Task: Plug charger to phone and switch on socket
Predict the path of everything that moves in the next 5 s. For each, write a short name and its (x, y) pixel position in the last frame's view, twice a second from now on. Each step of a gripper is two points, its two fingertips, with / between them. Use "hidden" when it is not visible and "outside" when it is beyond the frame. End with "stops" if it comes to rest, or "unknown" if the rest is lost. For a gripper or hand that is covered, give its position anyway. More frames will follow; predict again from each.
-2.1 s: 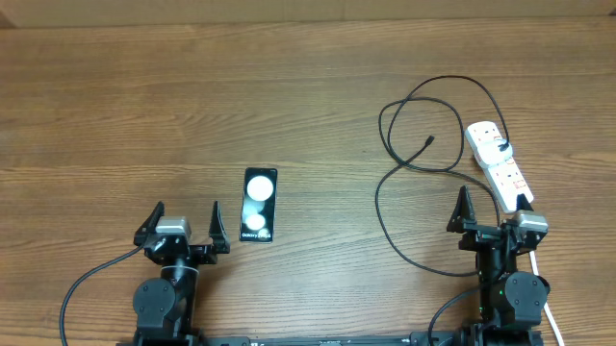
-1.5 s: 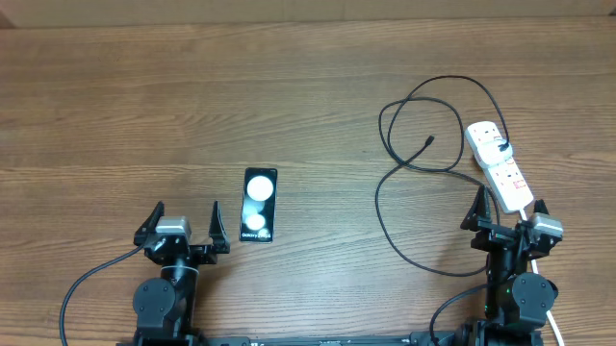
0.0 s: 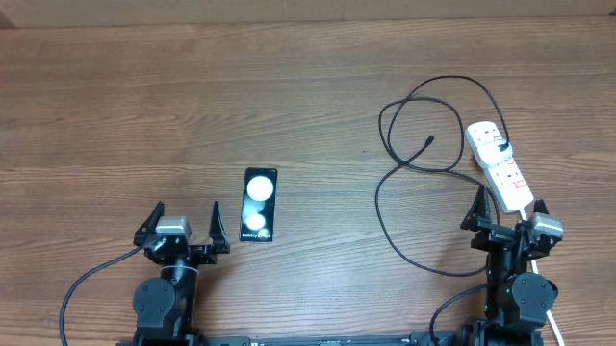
robot's left gripper: (163, 205)/(215, 203) (163, 205)/(215, 203) (170, 204)/(221, 205) (172, 209)/(224, 213) (174, 179)/(229, 183) (222, 169)/(272, 171) (228, 184)/(275, 180) (231, 198)/(276, 196) (235, 210)/(278, 210) stops

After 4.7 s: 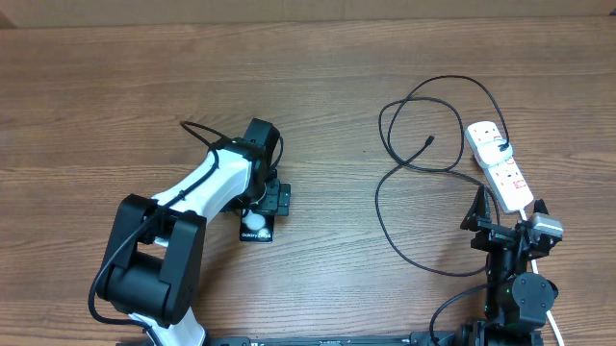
black Galaxy smartphone: (259, 205) (259, 205) (261, 205) (263, 206) (265, 207) (274, 208) (283, 209) (292, 208) (303, 195) (316, 181) (313, 165)
robot's left gripper: (236, 208)/(279, 210) (240, 210)/(280, 212) (243, 212)/(282, 213) (247, 213)/(277, 212) (247, 216)/(277, 216) (258, 215)/(288, 213) (268, 219)/(297, 217) (279, 216)/(306, 211) (299, 204)/(320, 194) (311, 190)/(324, 177) (307, 177)/(315, 159)

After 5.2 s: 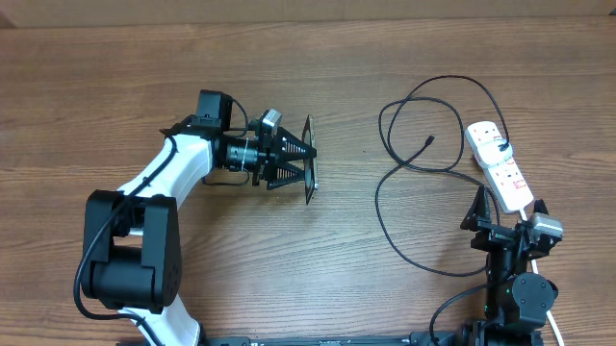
robot's right gripper: (483, 189)/(536, 201) (483, 189)/(536, 201) (483, 189)/(536, 201) (467, 189)/(517, 195) (405, 231)/(421, 215) (415, 223)/(441, 214) (429, 235)/(468, 231) (366, 227)/(398, 214) (316, 228)/(347, 206) (298, 200)/(346, 185) (298, 180)/(339, 172)

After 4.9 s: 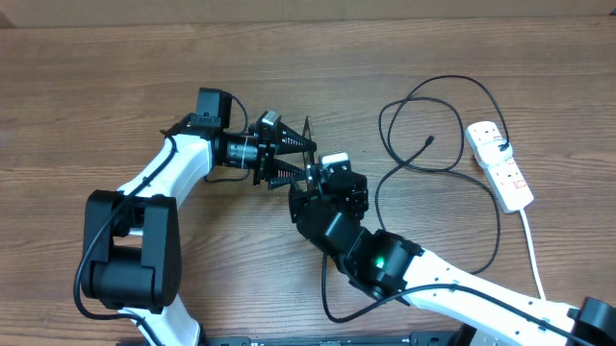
black Galaxy smartphone: (311, 159) (311, 159) (310, 158) (307, 160) (317, 160) (350, 168) (307, 175) (296, 180) (294, 182) (286, 187) (276, 187)
robot's left gripper: (308, 172)/(315, 147) (308, 172)/(315, 147) (308, 172)/(315, 147) (307, 168)/(313, 144) (305, 169)/(313, 135) (238, 179)/(269, 155) (162, 198)/(208, 174) (246, 194)/(265, 167) (282, 199)/(291, 176) (283, 189)/(285, 184) (278, 184)/(279, 183)
robot's right gripper: (298, 181)/(341, 172) (305, 175)/(327, 171) (312, 174)/(318, 173) (318, 174)/(318, 174) (329, 171)/(329, 171) (379, 174)/(379, 174) (321, 177)/(321, 177) (316, 192)/(316, 192) (316, 191)/(316, 191) (303, 202)/(303, 202) (299, 203)/(299, 213)

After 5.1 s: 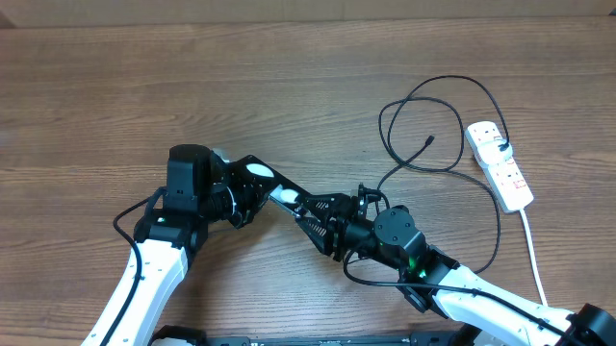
black Galaxy smartphone: (274, 186) (263, 196) (280, 193) (288, 193) (288, 193) (288, 193) (288, 185) (289, 179) (287, 156) (284, 133) (286, 131)
black charger cable plug: (429, 141) (429, 141) hidden hidden hidden hidden hidden hidden hidden (362, 176) (307, 201)
robot's left gripper: (275, 183)/(276, 182) (265, 194)/(265, 193) (286, 187)/(287, 187) (291, 190)/(292, 190) (292, 190)/(292, 190) (292, 190)/(292, 190) (292, 177)/(292, 177) (292, 177)/(292, 177) (288, 152)/(288, 152) (289, 124)/(289, 123) (289, 128)/(289, 128)
robot's right gripper: (299, 201)/(299, 218) (344, 176)/(366, 200) (412, 132)/(431, 146) (418, 139)/(435, 150) (420, 143)/(433, 152) (420, 147)/(430, 154) (420, 157)/(421, 158) (421, 159)/(421, 159) (414, 135)/(414, 135) (355, 219)/(355, 219) (311, 223)/(311, 223)

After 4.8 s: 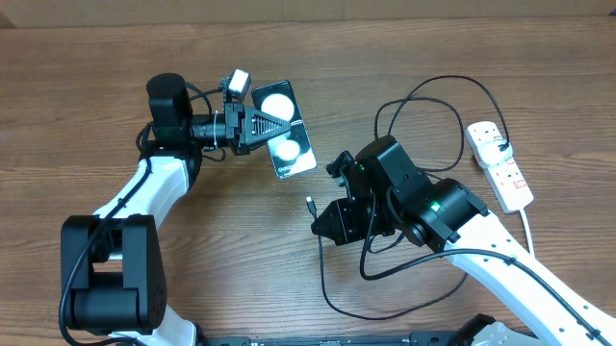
black charger cable plug: (311, 206) (302, 193) (300, 189) (302, 189) stops
robot's right gripper: (316, 228)/(316, 228) (306, 217)/(306, 217) (304, 213)/(304, 213) stops

